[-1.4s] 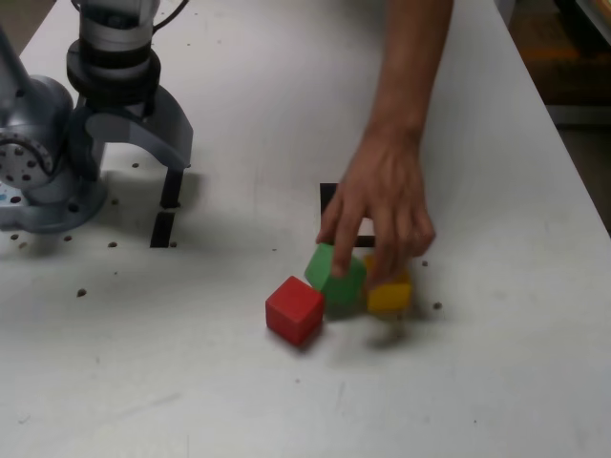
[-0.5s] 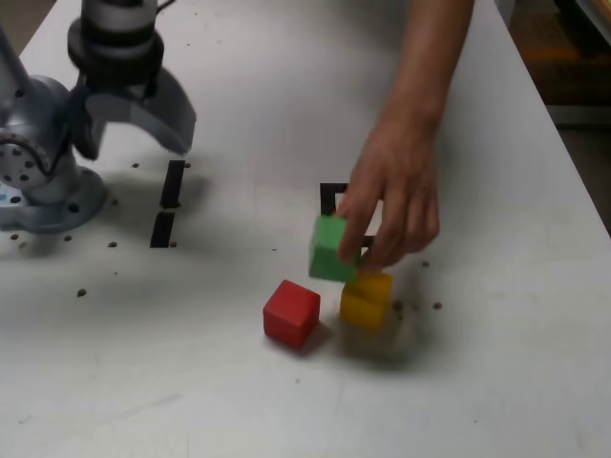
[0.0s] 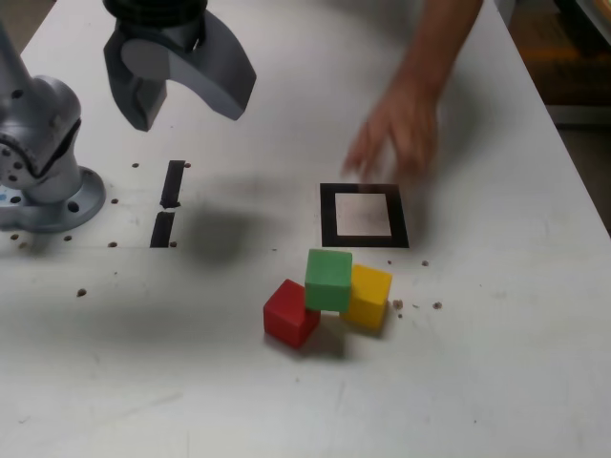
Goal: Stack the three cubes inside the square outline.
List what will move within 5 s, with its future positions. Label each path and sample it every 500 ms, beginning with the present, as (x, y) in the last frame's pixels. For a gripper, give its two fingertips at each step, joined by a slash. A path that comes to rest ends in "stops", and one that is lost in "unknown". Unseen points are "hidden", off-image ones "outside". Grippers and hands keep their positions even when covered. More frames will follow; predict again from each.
green cube: (328, 280) (328, 280) (328, 280) (328, 280) (323, 278) (297, 249) (267, 225) (246, 235) (249, 236) hidden hidden
gripper: (247, 136)/(157, 115) (361, 191)/(260, 164) (385, 273)/(290, 236) (361, 292)/(288, 259) (351, 300)/(293, 274) (313, 287)/(291, 278) (246, 213)/(231, 207) (250, 247)/(227, 241) (305, 245)/(215, 222) (341, 304)/(237, 263) (310, 347)/(227, 303)

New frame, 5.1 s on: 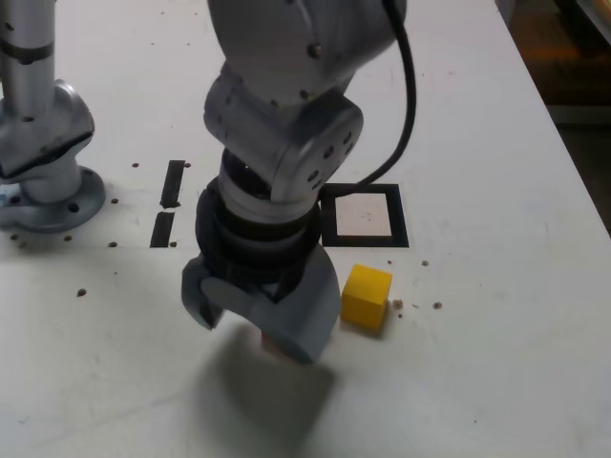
red cube: (289, 317) (278, 287) (266, 258) (284, 227) (347, 192) (360, 198) (362, 207) (367, 207) (367, 207) (367, 207) hidden
gripper: (309, 350)/(231, 307) (286, 345)/(244, 319) (285, 328)/(260, 313) (280, 207)/(270, 203) (345, 193)/(335, 192) (351, 227)/(341, 226) (357, 220)/(344, 219) (415, 224)/(340, 217) (421, 202)/(328, 186) (410, 294)/(317, 257) (386, 312)/(326, 289)

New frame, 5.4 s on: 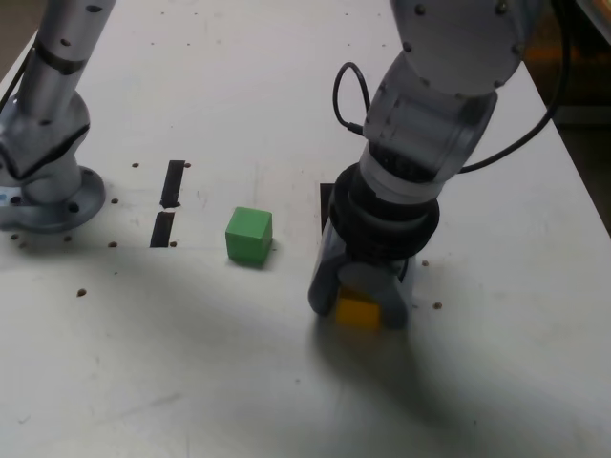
green cube: (249, 236) (249, 236) (249, 236) (249, 236) (249, 236) (249, 236) (249, 236) (249, 236) (249, 236) (247, 235) (245, 220)
yellow cube: (360, 300) (364, 209) (367, 183) (368, 172) (368, 181) (368, 185) stops
gripper: (370, 309)/(337, 299) (352, 224)/(338, 219) (360, 158)/(345, 154) (362, 183)/(348, 179) (367, 189)/(351, 184) (386, 200)/(348, 190) (408, 179)/(325, 157) (307, 159)/(217, 126) (296, 242)/(214, 208) (272, 265)/(215, 240) (245, 243)/(222, 234)

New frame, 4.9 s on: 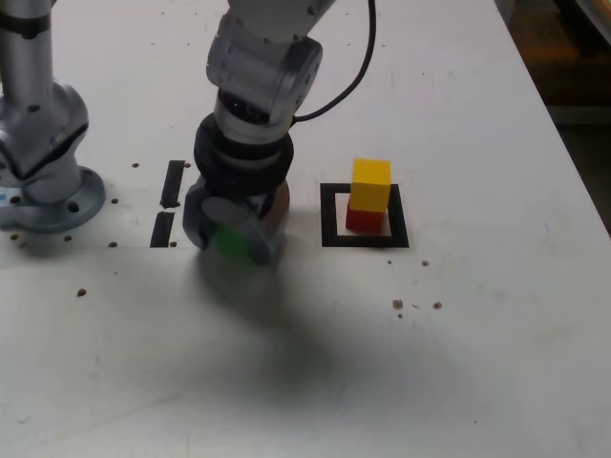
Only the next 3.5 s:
green cube: (238, 232) (273, 175) (307, 131) (331, 137) (356, 143) (371, 149) (372, 154) (374, 158)
gripper: (247, 247)/(218, 235) (245, 180)/(227, 174) (326, 138)/(307, 134) (357, 144)/(339, 139) (364, 155)/(346, 150) (369, 169)/(346, 162) (423, 189)/(343, 164) (395, 130)/(303, 108)

